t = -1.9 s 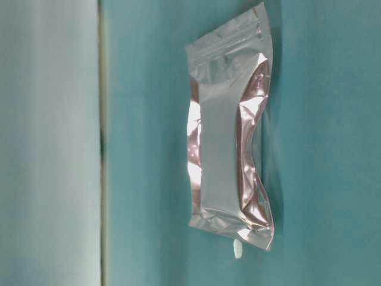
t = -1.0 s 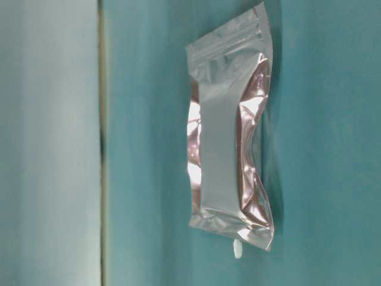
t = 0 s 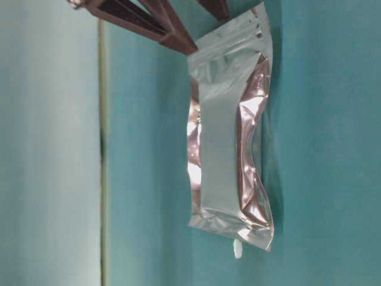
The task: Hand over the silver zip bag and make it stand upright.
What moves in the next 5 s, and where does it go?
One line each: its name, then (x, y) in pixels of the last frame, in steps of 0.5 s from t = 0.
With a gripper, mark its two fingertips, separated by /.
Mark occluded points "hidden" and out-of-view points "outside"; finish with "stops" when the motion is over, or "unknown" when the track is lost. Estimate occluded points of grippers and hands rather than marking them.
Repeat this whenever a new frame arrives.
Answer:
silver zip bag: (228, 135) (228, 135) (228, 138) (228, 140) (213, 128) (129, 100) (101, 83) (101, 110) (111, 123) (116, 127) (118, 128)
left gripper: (193, 52)/(225, 18) (204, 84)/(229, 49) (215, 79)/(226, 61) (221, 77)/(224, 71) (167, 79)/(169, 77) (61, 88)/(62, 88) (32, 81)/(33, 81) (42, 116)/(43, 116) (56, 132)/(57, 132) (62, 137)/(64, 137) (65, 139)/(67, 139)

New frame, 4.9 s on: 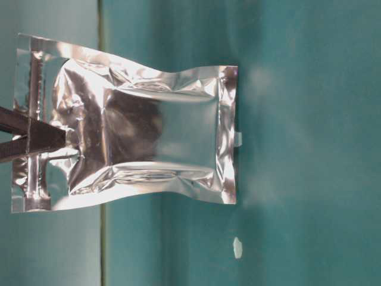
left gripper: (65, 138)/(66, 138) (68, 141)/(69, 141) (71, 142)/(72, 142) (73, 142)/(74, 142) (73, 141)/(75, 141) (74, 142)/(75, 142) (74, 142)/(75, 142) (76, 141)/(77, 141) (81, 135)/(76, 139) (86, 128)/(75, 136) (81, 112)/(66, 125)
right gripper: outside outside outside (116, 252)/(105, 238) (165, 187)/(146, 184) (183, 153)/(161, 155) (199, 125)/(177, 131) (202, 128)/(192, 131) (202, 128)/(195, 131) stops

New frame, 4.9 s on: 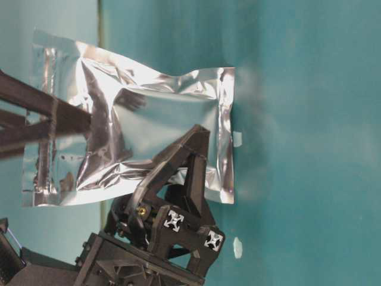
left gripper: (90, 122)/(74, 133) (46, 75)/(33, 91) (10, 37)/(0, 56) outside outside outside outside outside outside outside outside

